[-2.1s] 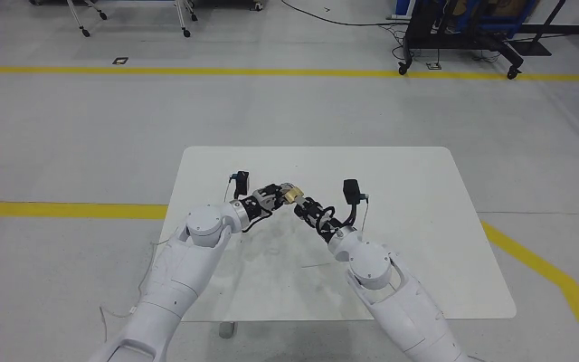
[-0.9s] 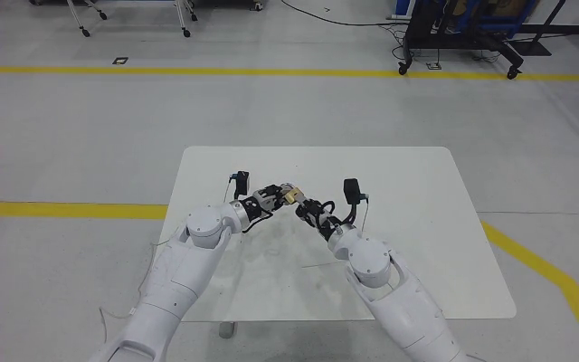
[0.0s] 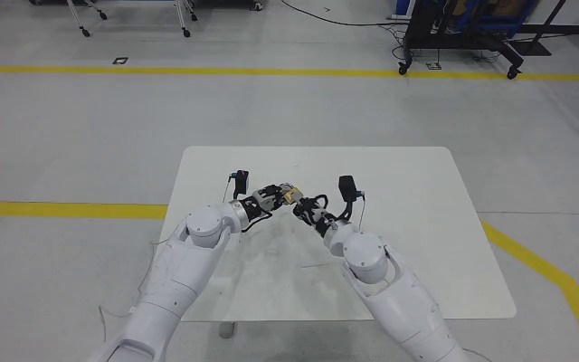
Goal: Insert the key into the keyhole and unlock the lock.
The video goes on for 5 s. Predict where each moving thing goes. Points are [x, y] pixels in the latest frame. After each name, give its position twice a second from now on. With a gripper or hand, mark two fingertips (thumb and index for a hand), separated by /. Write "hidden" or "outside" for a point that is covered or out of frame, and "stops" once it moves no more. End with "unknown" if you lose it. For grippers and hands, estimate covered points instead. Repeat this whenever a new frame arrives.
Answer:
hand on the right: [297, 209]/[295, 195] [297, 209]/[293, 194] [298, 212]/[294, 195] [298, 214]/[296, 197] [306, 224]/[297, 195] [299, 221]/[295, 203] [298, 217]/[296, 205] [297, 214]/[297, 206] [298, 213]/[300, 205] [299, 216]/[300, 209] [300, 221]/[300, 213]
robot's right gripper: [291, 191]/[298, 204] [292, 190]/[299, 203] [291, 189]/[300, 208] [292, 191]/[300, 208] [296, 193]/[307, 220] [294, 200]/[300, 216] [296, 204]/[296, 205] [295, 206]/[295, 206] [298, 205]/[299, 205] [300, 208]/[300, 208] [297, 212]/[297, 212]

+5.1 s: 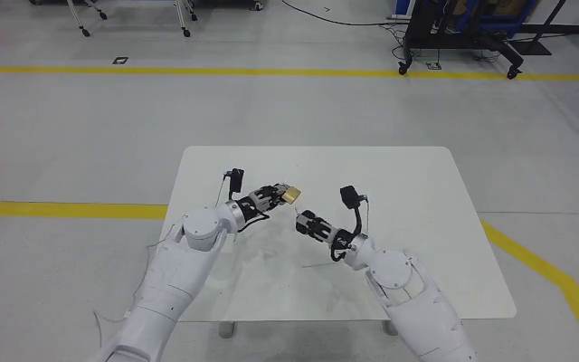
brass padlock: [289, 193] [289, 198] [293, 209] [293, 209] [294, 210] [294, 210] [295, 210] [293, 205] [290, 197] [288, 192] [289, 197]
small silver key: [298, 213] [306, 220] [305, 231] [305, 228] [305, 224] [305, 221] [304, 219] [302, 213] [299, 204] [298, 198] [298, 204]
hand on the left: [280, 190]/[287, 187] [280, 195]/[287, 192] [284, 205]/[291, 203] [284, 205]/[292, 203] [285, 205]/[292, 203] [285, 205]/[292, 204] [285, 205]/[293, 204] [283, 201]/[291, 199] [280, 194]/[288, 192] [278, 189]/[285, 187] [279, 194]/[288, 191]
hand on the right: [300, 222]/[300, 214] [310, 228]/[308, 221] [310, 238]/[308, 232] [310, 234]/[308, 228] [310, 231]/[308, 225] [309, 228]/[308, 221] [308, 226]/[306, 219] [309, 228]/[305, 214] [311, 233]/[303, 208] [311, 234]/[302, 204] [307, 226]/[302, 205]
robot's left gripper: [289, 187]/[289, 186] [291, 192]/[291, 191] [295, 203]/[296, 202] [298, 205]/[298, 205] [298, 205]/[298, 205] [297, 205]/[297, 205] [297, 205]/[298, 205] [298, 206]/[298, 205] [295, 201]/[295, 200] [288, 185]/[288, 184] [294, 196]/[294, 195]
robot's right gripper: [296, 216]/[297, 217] [306, 224]/[306, 224] [306, 234]/[306, 234] [306, 230]/[306, 230] [304, 227]/[304, 227] [304, 223]/[304, 223] [304, 220]/[304, 221] [303, 217]/[303, 217] [300, 207]/[308, 230] [308, 203]/[308, 233] [308, 202]/[308, 205]

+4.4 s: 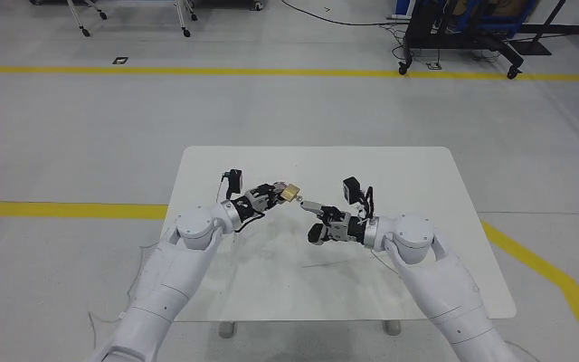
brass padlock: [288, 191] [288, 196] [289, 201] [289, 203] [289, 204] [281, 186] [285, 185] [287, 189] [289, 192] stops
small silver key: [298, 197] [298, 203] [298, 208] [297, 210] [297, 211] [289, 194] [292, 196] [294, 200] [297, 202] [301, 205] [301, 205]
hand on the left: [278, 188]/[285, 186] [278, 193]/[287, 190] [279, 198]/[290, 195] [280, 200]/[290, 197] [279, 200]/[289, 197] [271, 185]/[280, 180] [275, 185]/[282, 179] [277, 188]/[284, 182] [279, 190]/[286, 184] stops
hand on the right: [312, 236]/[302, 204] [308, 228]/[302, 205] [303, 219]/[302, 207] [298, 219]/[299, 211] [301, 214]/[302, 205] [302, 227]/[295, 212] [300, 225]/[300, 202] [295, 214]/[295, 204] [297, 212]/[297, 202] [303, 212]/[303, 204] [304, 211]/[303, 205]
robot's left gripper: [288, 185]/[288, 185] [294, 195]/[294, 194] [296, 198]/[296, 197] [296, 198]/[296, 198] [296, 198]/[295, 197] [284, 179]/[284, 178] [289, 177]/[289, 177] [291, 180]/[291, 180] [295, 184]/[295, 184] [296, 186]/[296, 186] [290, 183]/[290, 183]
robot's right gripper: [303, 201]/[310, 234] [315, 201]/[312, 209] [298, 208]/[298, 208] [293, 213]/[293, 213] [298, 207]/[298, 207] [296, 210]/[301, 221] [300, 196]/[296, 223] [294, 202]/[292, 208] [293, 202]/[293, 203] [301, 203]/[300, 203] [304, 203]/[302, 208]

